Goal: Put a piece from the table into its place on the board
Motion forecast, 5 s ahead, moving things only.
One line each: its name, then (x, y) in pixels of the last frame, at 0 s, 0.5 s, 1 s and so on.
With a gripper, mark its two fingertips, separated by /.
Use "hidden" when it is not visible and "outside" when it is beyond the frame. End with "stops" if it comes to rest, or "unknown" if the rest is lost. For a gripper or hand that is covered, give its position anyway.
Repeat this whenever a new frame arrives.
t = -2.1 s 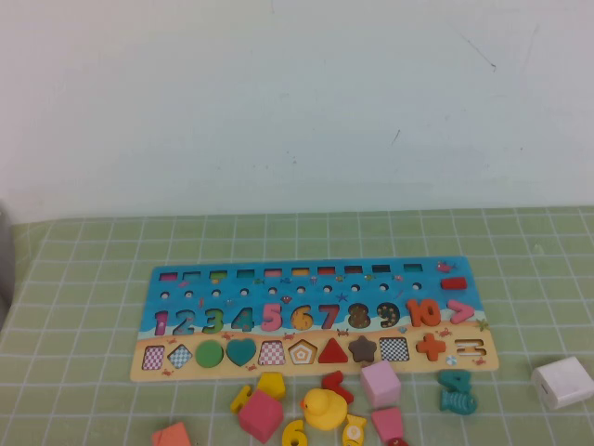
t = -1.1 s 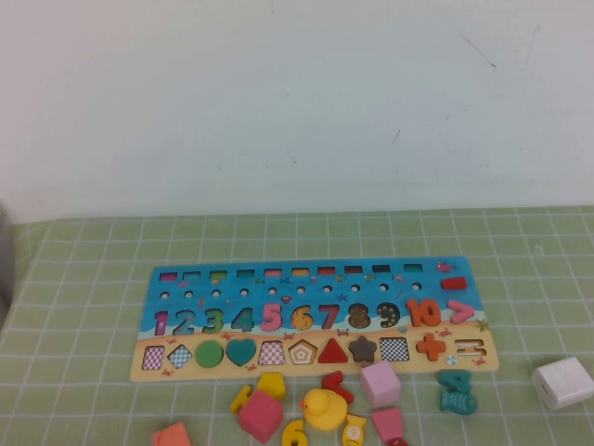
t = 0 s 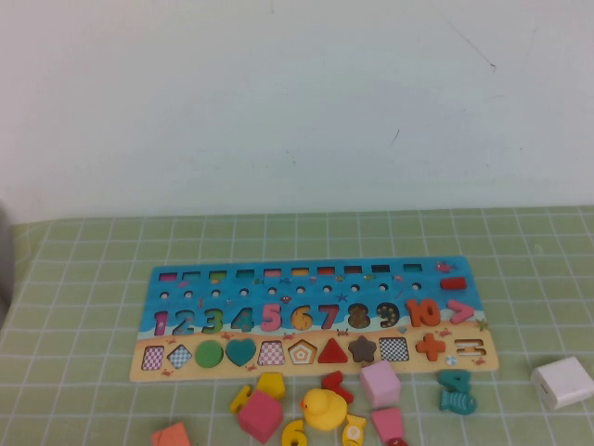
yellow number 6 piece: (294, 435) (294, 435) (294, 435) (294, 435) hidden (294, 435) (294, 435) (295, 435) (288, 420) (267, 384) (307, 315)
robot's right gripper: outside outside (461, 416)/(461, 416) outside (324, 437)/(329, 436) (267, 435)/(296, 428) (277, 436)/(305, 427) (280, 444)/(308, 434) outside/(311, 444) (250, 388)/(273, 377) (295, 311)/(317, 308)

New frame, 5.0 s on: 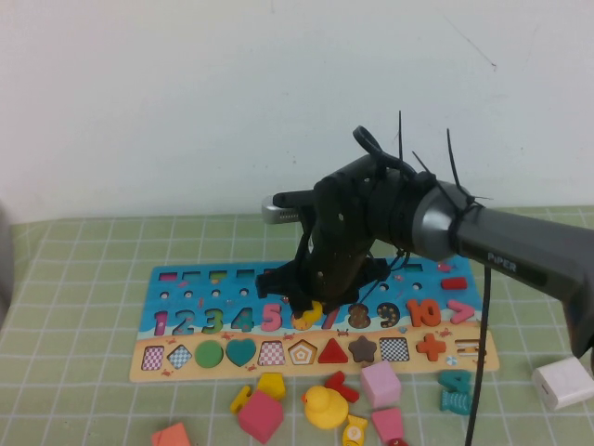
robot's right gripper: (295, 311)/(317, 308) (289, 316)/(310, 313) (291, 312)/(311, 310) (295, 320)/(315, 317) (288, 315)/(313, 312) (288, 316)/(312, 314) (292, 190)/(293, 190) (466, 149)/(466, 149) outside outside outside

